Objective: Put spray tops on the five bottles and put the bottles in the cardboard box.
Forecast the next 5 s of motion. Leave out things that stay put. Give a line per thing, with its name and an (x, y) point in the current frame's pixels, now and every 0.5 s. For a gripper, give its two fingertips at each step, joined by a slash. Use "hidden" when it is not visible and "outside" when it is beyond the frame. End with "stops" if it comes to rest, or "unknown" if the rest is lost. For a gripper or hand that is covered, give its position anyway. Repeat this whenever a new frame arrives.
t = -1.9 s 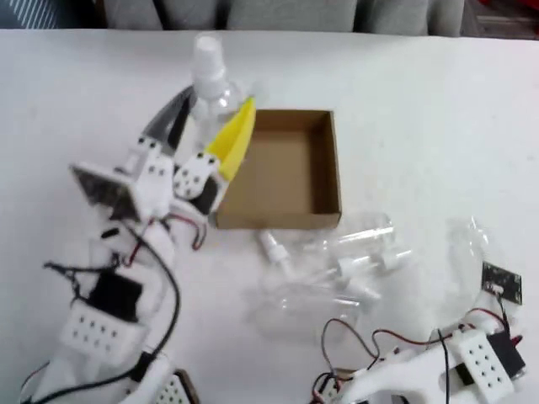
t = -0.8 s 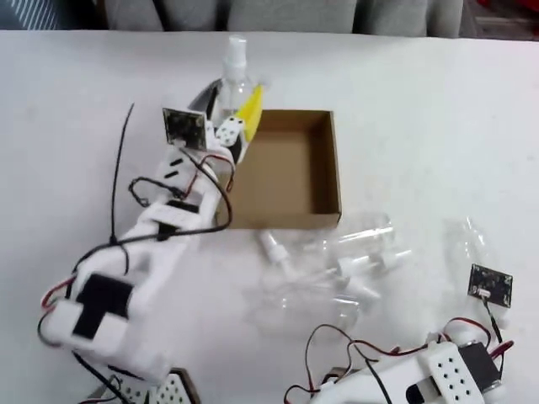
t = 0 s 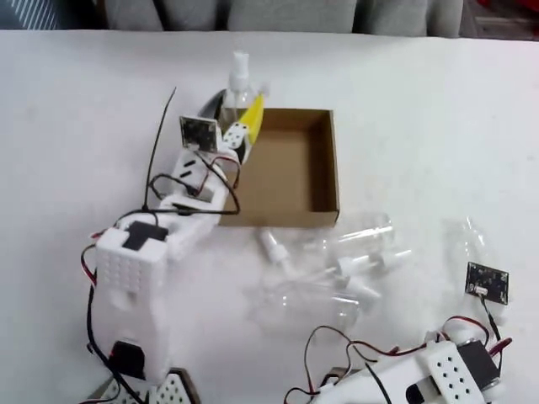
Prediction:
clear bottle with spray top: (238, 100) (239, 107) (236, 111) (232, 115) (233, 117) (237, 117) stops
left gripper: (227, 89)/(263, 93) (227, 95)/(262, 101) (222, 100)/(260, 105) (218, 104)/(258, 108) (215, 108)/(261, 114) (212, 110)/(269, 122) (208, 113)/(277, 129) (203, 141)/(275, 165) (177, 184)/(255, 212) (150, 219)/(158, 221) (129, 234)/(139, 236)
right gripper: (440, 340)/(452, 332) (440, 340)/(452, 332) (440, 340)/(452, 332) (440, 340)/(452, 332) (439, 340)/(452, 331) (438, 340)/(451, 331) (437, 339)/(450, 331) (437, 339)/(450, 331) (437, 339)/(450, 331) (437, 339)/(450, 331) (430, 328)/(445, 320)

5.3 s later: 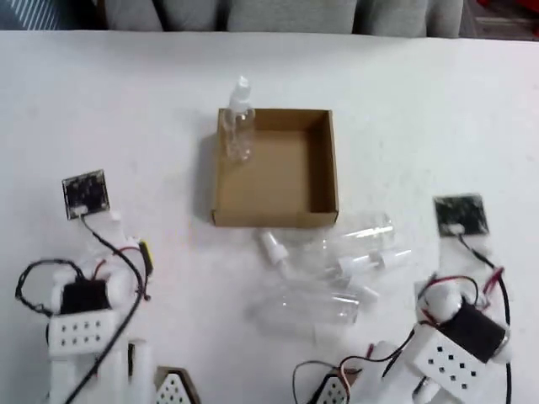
clear plastic bottle: (307, 306) (307, 306) hidden hidden hidden (220, 262) (206, 252) (213, 252) (221, 251) (222, 252) (216, 253)
left gripper: (131, 238)/(142, 242) (103, 227)/(115, 229) (98, 226)/(110, 227) (94, 226)/(106, 226) (92, 226)/(103, 226) (80, 228)/(93, 228) (77, 229)/(93, 229) (114, 228)/(147, 232) (151, 226)/(202, 234) (169, 227)/(231, 236) (160, 230)/(222, 238)
right gripper: (425, 313)/(442, 305) (327, 290)/(347, 274) (310, 307)/(332, 281) (294, 316)/(318, 283) (269, 294)/(295, 264) (202, 263)/(235, 239) (187, 252)/(232, 226) (224, 239)/(264, 218) (260, 225)/(296, 211) (283, 218)/(317, 207) (285, 218)/(319, 208)

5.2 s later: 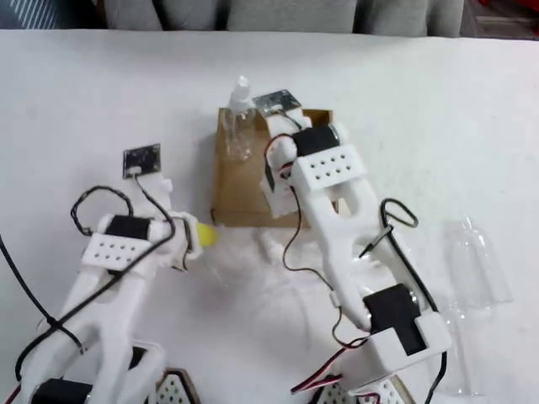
clear plastic bottle: (214, 254) (203, 266) (192, 278) (195, 280) (201, 280) (206, 280) (203, 279) (167, 273) (167, 273) (161, 265) (157, 262)
left gripper: (156, 231)/(218, 238) (163, 243)/(219, 253) (170, 254)/(220, 267) (175, 256)/(222, 267) (179, 256)/(226, 263) (184, 255)/(229, 258) (182, 252)/(227, 256) (152, 249)/(200, 254) (152, 249)/(199, 254) (140, 244)/(190, 246) (135, 242)/(182, 242)
right gripper: (286, 219)/(320, 208) (286, 219)/(320, 208) (286, 219)/(320, 208) (286, 219)/(320, 208) (286, 219)/(320, 208) (286, 219)/(320, 208) (286, 219)/(320, 208) (291, 217)/(324, 206) (291, 221)/(324, 209) (271, 242)/(305, 229) (268, 252)/(298, 240)

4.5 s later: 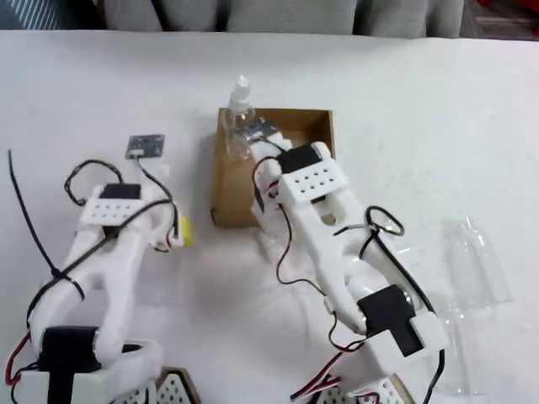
clear plastic bottle: (161, 265) (157, 262) (157, 262) (157, 261) (157, 259) (157, 254) (159, 228) (178, 201) (201, 202) (211, 205) (208, 209)
white spray top: (276, 252) (276, 252) (276, 252) hidden hidden hidden hidden (360, 144) (374, 129) (347, 96) (240, 84)
left gripper: (140, 244)/(190, 246) (135, 242)/(182, 242) (135, 242)/(181, 241) (135, 242)/(181, 240) (135, 240)/(182, 238) (133, 235)/(181, 233) (134, 203)/(184, 203) (153, 170)/(208, 175) (180, 170)/(234, 183) (190, 178)/(241, 194) (189, 181)/(239, 199)
right gripper: (271, 242)/(305, 229) (268, 252)/(298, 240) (266, 254)/(294, 242) (266, 254)/(290, 244) (274, 251)/(294, 242) (306, 233)/(327, 226) (324, 177)/(349, 171) (345, 120)/(373, 115) (357, 104)/(385, 98) (322, 76)/(351, 64) (215, 63)/(242, 49)

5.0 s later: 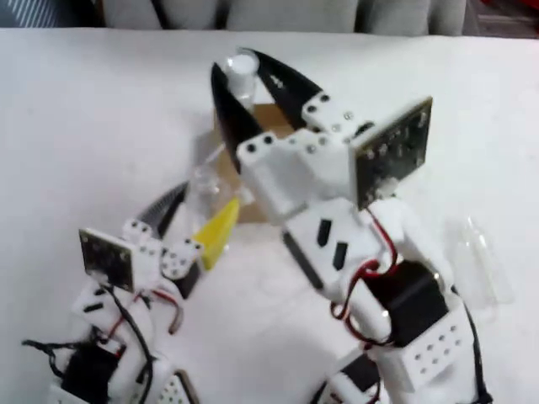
clear plastic bottle: (208, 209) (209, 210) (210, 211) (211, 211) (211, 211) (211, 211) (211, 211) (205, 183) (213, 180) (215, 183) (216, 184)
white spray top: (240, 84) (231, 91) (222, 99) (219, 116) (211, 141) (205, 162) (205, 162) (184, 129) (187, 123) (181, 129) (177, 139)
left gripper: (189, 181)/(239, 199) (191, 183)/(240, 202) (193, 185)/(240, 206) (193, 185)/(240, 205) (192, 186)/(240, 205) (193, 185)/(241, 205) (193, 181)/(242, 198) (174, 148)/(223, 156) (183, 149)/(229, 151) (181, 152)/(227, 155) (180, 158)/(226, 161)
right gripper: (215, 63)/(242, 49) (205, 75)/(230, 59) (195, 88)/(219, 70) (193, 99)/(220, 79) (188, 117)/(220, 92) (186, 130)/(223, 102) (269, 177)/(284, 173) (271, 231)/(286, 226) (231, 245)/(250, 239) (219, 234)/(239, 228) (223, 227)/(238, 218)

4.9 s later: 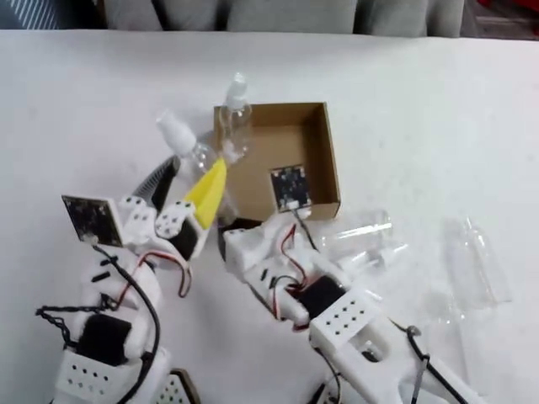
clear plastic bottle: (214, 184) (223, 185) (226, 175) (220, 156) (223, 153) (228, 156) (232, 158) stops
white spray top: (176, 133) (182, 161) (184, 156) (197, 125) (208, 119) (217, 120) (225, 122) (228, 125) stops
left gripper: (179, 156)/(224, 158) (186, 169)/(233, 171) (184, 165)/(234, 163) (190, 138)/(236, 140) (196, 133)/(242, 136) (203, 135)/(248, 138) (209, 137)/(253, 141) (211, 141)/(254, 144) (211, 140)/(254, 142) (211, 141)/(258, 149) (210, 140)/(258, 150)
right gripper: (221, 229)/(236, 219) (233, 221)/(246, 215) (271, 211)/(279, 203) (301, 213)/(307, 203) (306, 214)/(313, 204) stops

